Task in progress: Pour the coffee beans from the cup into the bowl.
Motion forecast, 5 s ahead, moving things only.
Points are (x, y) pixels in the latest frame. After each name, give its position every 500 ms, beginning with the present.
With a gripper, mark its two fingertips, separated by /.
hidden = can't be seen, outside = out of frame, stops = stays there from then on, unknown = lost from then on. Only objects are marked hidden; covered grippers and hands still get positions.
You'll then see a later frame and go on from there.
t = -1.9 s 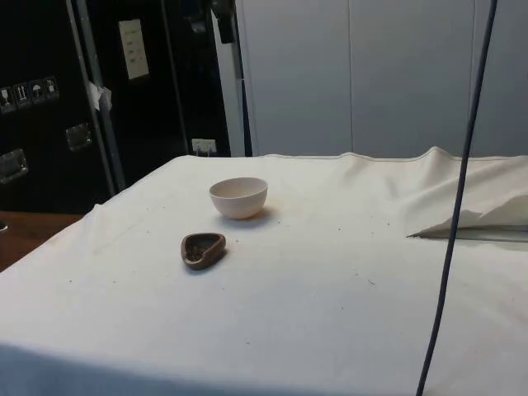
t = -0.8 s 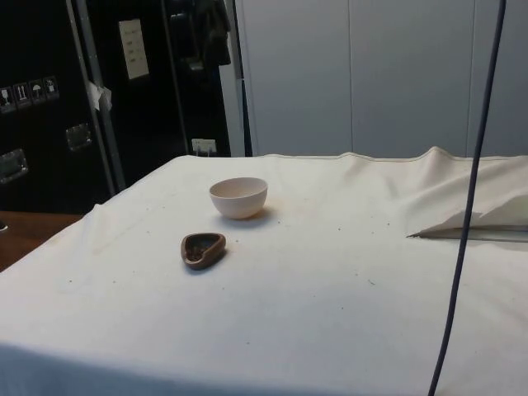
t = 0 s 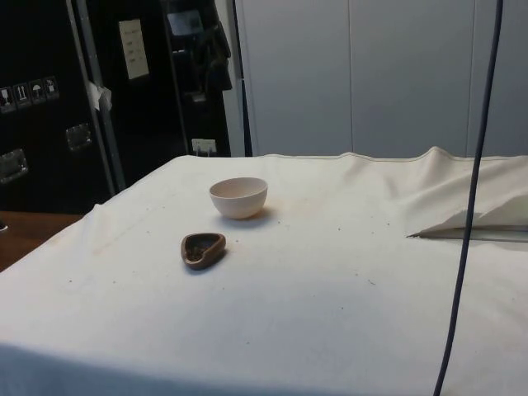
robot gripper: (201, 115)/(225, 88) (200, 125)/(225, 101) (200, 134)/(225, 114) (205, 162)/(224, 155) (201, 188)/(221, 171) (198, 212)/(218, 191) (201, 223)/(220, 200) (204, 231)/(222, 207) (206, 239)/(223, 213) (205, 244)/(222, 219) (201, 247)/(219, 223)

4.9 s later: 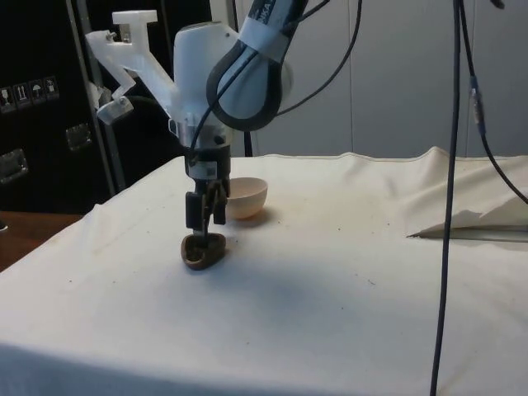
brown wooden cup: (203, 251) (203, 251) (203, 251) (203, 251) (203, 250) (204, 249) (201, 237) (198, 211) (199, 186) (203, 167) (212, 158)
coffee beans: (196, 253) (196, 253) (196, 253) (196, 253) (197, 252) (197, 251) (195, 240) (191, 213) (192, 188) (197, 168) (207, 161)
robot gripper: (201, 247)/(219, 223) (201, 250)/(219, 226) (201, 251)/(219, 227) (205, 249)/(216, 233) (208, 247)/(213, 238) (208, 245)/(212, 239) (206, 234)/(209, 228) (202, 207)/(205, 201) (203, 182)/(206, 177) (207, 163)/(210, 158) (216, 154)/(219, 149)

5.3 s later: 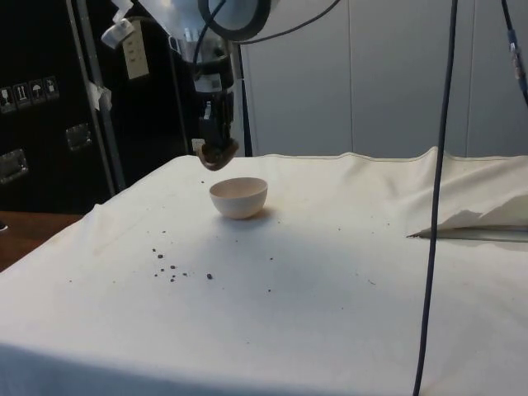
brown wooden cup: (218, 153) (224, 148) (230, 145) (235, 139) (237, 136) (236, 137) (234, 138) (236, 137) (238, 133) (236, 130) (234, 130)
coffee beans: (213, 157) (220, 153) (229, 149) (235, 144) (237, 141) (236, 142) (234, 143) (236, 141) (238, 137) (236, 135) (234, 135)
robot gripper: (221, 149)/(224, 144) (226, 146)/(229, 141) (231, 143)/(233, 137) (235, 137)/(237, 131) (237, 133)/(237, 128) (236, 133)/(237, 127) (234, 134)/(235, 128) (236, 132)/(237, 126) (238, 128)/(238, 122) (236, 124)/(236, 118) (233, 123)/(234, 117)

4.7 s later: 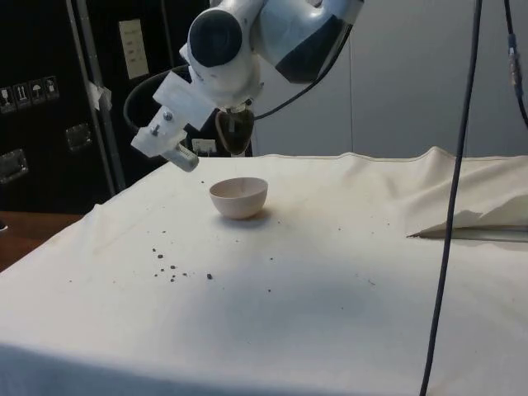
coffee beans: (234, 134) (233, 136) hidden hidden (232, 190) hidden hidden hidden hidden hidden hidden
robot gripper: (234, 123)/(235, 117) (233, 122)/(234, 117) (231, 122)/(232, 116) (229, 121)/(231, 115) (228, 124)/(229, 118) (231, 131)/(233, 125) (238, 139)/(240, 133) (238, 139)/(240, 134) (234, 130)/(235, 125) (231, 127)/(233, 121) (230, 126)/(231, 120)

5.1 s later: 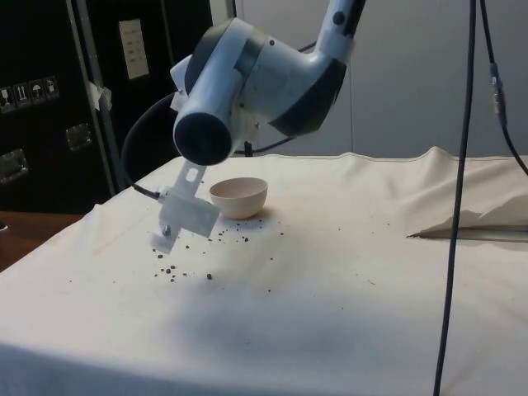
brown wooden cup: hidden hidden (231, 131) (235, 134) (243, 136) (252, 142) (259, 150) (265, 158) (273, 163) (279, 167) (278, 171)
robot gripper: (229, 125)/(231, 120) (229, 125)/(232, 119) (232, 125)/(235, 119) (237, 127)/(239, 121) (244, 129)/(247, 123) (253, 134)/(257, 128) (261, 143)/(264, 137) (267, 150)/(270, 144) (273, 154)/(277, 149) (279, 158)/(283, 153) (279, 163)/(283, 158)

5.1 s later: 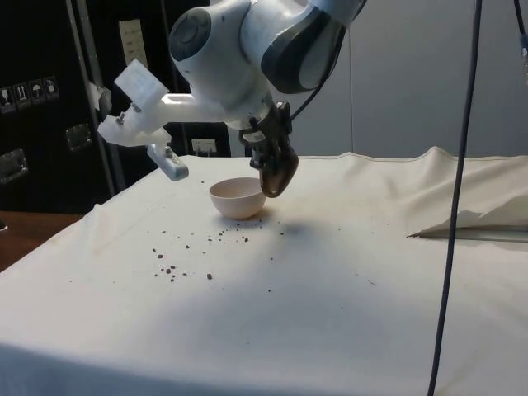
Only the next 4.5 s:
brown wooden cup: (278, 172) (289, 179) (298, 188) (295, 196) (293, 202) (292, 205) (291, 207) (296, 210) stops
robot gripper: (279, 163)/(283, 158) (290, 172)/(294, 167) (299, 181)/(303, 176) (296, 188)/(300, 183) (296, 196)/(300, 191) (294, 199)/(298, 194) (294, 202)/(298, 197) (298, 204)/(304, 198) (297, 200)/(311, 184) (295, 195)/(318, 171)

